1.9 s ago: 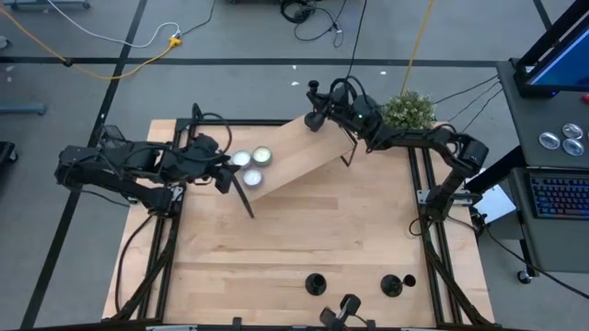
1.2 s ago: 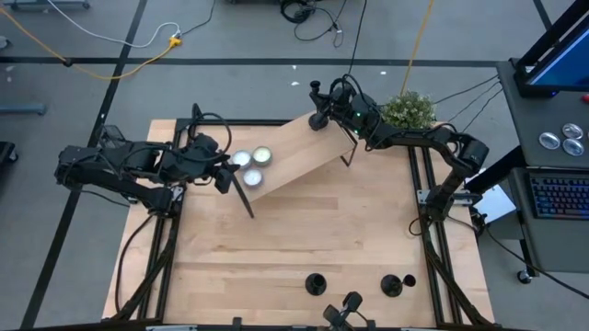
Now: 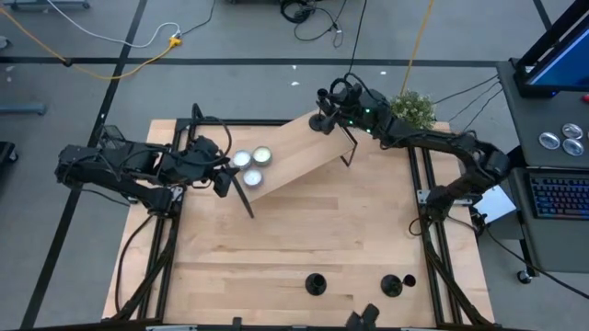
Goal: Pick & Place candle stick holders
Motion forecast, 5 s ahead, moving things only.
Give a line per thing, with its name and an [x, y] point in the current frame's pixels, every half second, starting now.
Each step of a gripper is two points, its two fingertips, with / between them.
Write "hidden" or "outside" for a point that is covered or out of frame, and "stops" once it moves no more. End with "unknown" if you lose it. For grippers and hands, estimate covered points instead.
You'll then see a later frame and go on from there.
robot's left gripper: [232, 159]/[240, 167] [238, 172]/[246, 181] [255, 191]/[263, 202] [249, 200]/[256, 212] [234, 192]/[239, 205] [221, 200]/[220, 211] [217, 199]/[214, 210] [217, 198]/[215, 208] [217, 197]/[215, 207] [217, 195]/[215, 205] [217, 193]/[216, 202]
robot's right gripper: [317, 102]/[323, 95] [343, 135]/[347, 126] [374, 183]/[374, 175] [392, 206]/[388, 200] [391, 205]/[387, 199] [386, 199]/[382, 193] [388, 245]/[385, 240] [408, 262]/[409, 259] [407, 266]/[409, 263] [416, 265]/[420, 262] [414, 272]/[419, 267]

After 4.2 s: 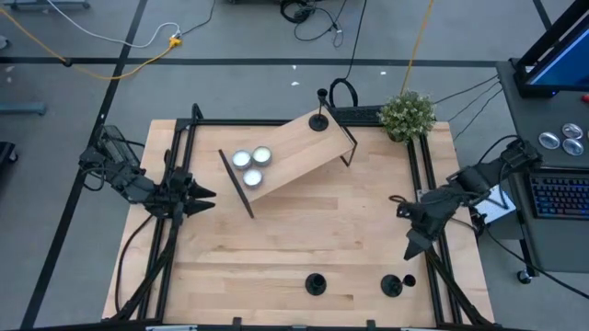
robot's right gripper: [406, 260]/[409, 258] [419, 265]/[424, 261] [411, 275]/[416, 269] [416, 277]/[420, 270] [410, 277]/[415, 270] [410, 276]/[413, 269] [411, 281]/[414, 273] [415, 284]/[417, 275] [413, 282]/[415, 274] stops

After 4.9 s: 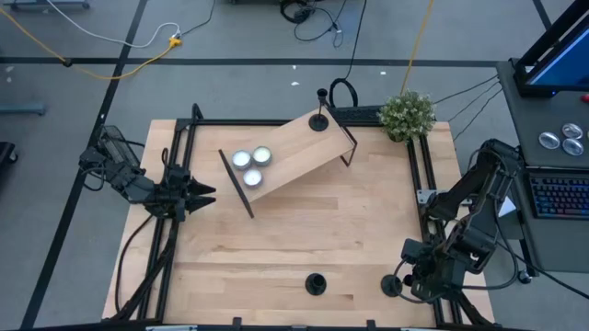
black candlestick holder: [397, 284] [393, 285] [388, 285] [372, 237] [357, 189] [348, 143] [348, 132] [346, 137] [342, 138] stops
robot's left gripper: [217, 190]/[216, 199] [217, 190]/[216, 199] [217, 190]/[216, 199] [217, 190]/[216, 199] [217, 190]/[216, 200] [216, 162]/[219, 174] [234, 155]/[243, 168] [237, 156]/[247, 169] stops
robot's right gripper: [412, 281]/[414, 273] [408, 284]/[411, 278] [401, 275]/[401, 274] [379, 252]/[380, 252] [374, 192]/[374, 192] [369, 140]/[369, 139] [364, 128]/[365, 127] [362, 133]/[363, 133] [357, 135]/[358, 134] [354, 134]/[356, 132] [355, 129]/[357, 126]

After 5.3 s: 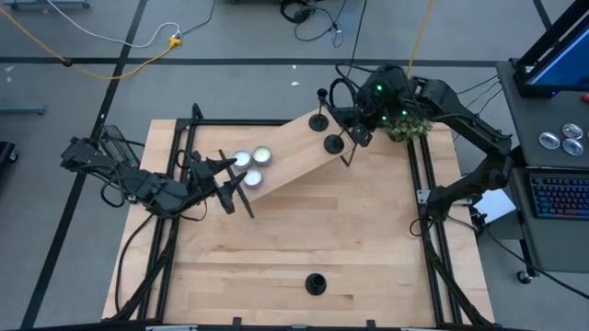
robot's left gripper: [238, 159]/[247, 171] [238, 159]/[247, 171] [240, 166]/[248, 178] [230, 186]/[233, 201] [222, 204]/[221, 219] [221, 212]/[219, 227] stops
robot's right gripper: [350, 124]/[352, 121] [349, 117]/[351, 112] [357, 189]/[356, 184] [339, 235]/[336, 230] [323, 258]/[322, 253] [322, 274]/[321, 269] [325, 274]/[325, 267] [322, 277]/[321, 267] [321, 278]/[320, 268] [319, 282]/[319, 272] [319, 276]/[319, 272]

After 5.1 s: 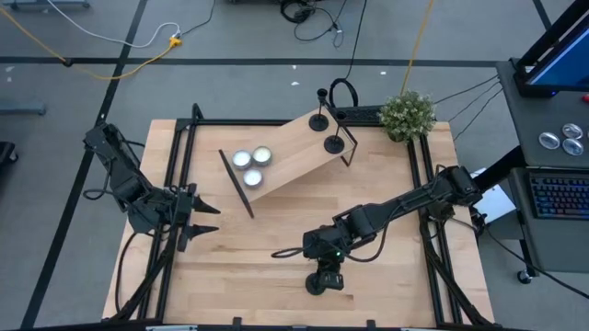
black candlestick holder: [316, 284] [308, 276] [304, 212] [305, 179] [307, 145] [306, 128] [310, 133] [309, 136] [308, 139] stops
robot's left gripper: [221, 214]/[219, 229] [221, 214]/[219, 229] [221, 214]/[219, 229] [222, 213]/[220, 227] [222, 176]/[221, 192] [267, 158]/[270, 174] [305, 141]/[307, 156] [312, 134]/[315, 149] [313, 132]/[317, 146] [317, 141]/[318, 145] [318, 142]/[318, 142]
robot's right gripper: [319, 274]/[319, 273] [318, 263]/[318, 263] [322, 203]/[322, 203] [326, 136]/[327, 136] [332, 118]/[332, 118] [327, 123]/[327, 123] [329, 128]/[329, 128] [328, 133]/[328, 133] [323, 138]/[323, 138] [323, 140]/[323, 139] [324, 140]/[325, 135]

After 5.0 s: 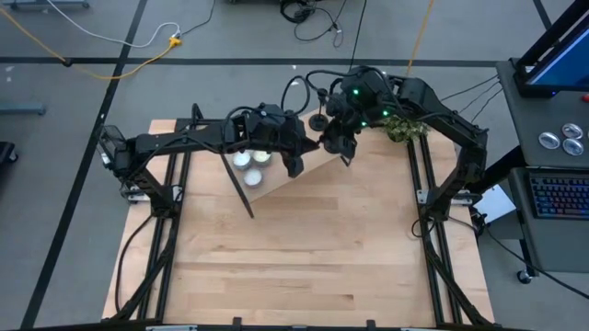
black candlestick holder: [307, 141] [306, 126] [308, 124] [305, 132] [305, 129] [306, 128] [308, 129] [308, 129] [307, 131] stops
robot's left gripper: [318, 142]/[318, 142] [318, 127]/[318, 127] [323, 122]/[323, 122] [315, 121]/[315, 121] [309, 115]/[309, 115] [312, 114]/[312, 114] [315, 115]/[315, 115] [315, 118]/[315, 118] [315, 119]/[315, 120] [315, 123]/[316, 124] [314, 122]/[318, 127]
robot's right gripper: [324, 140]/[325, 135] [345, 132]/[346, 122] [361, 147]/[361, 139] [370, 152]/[370, 144] stops

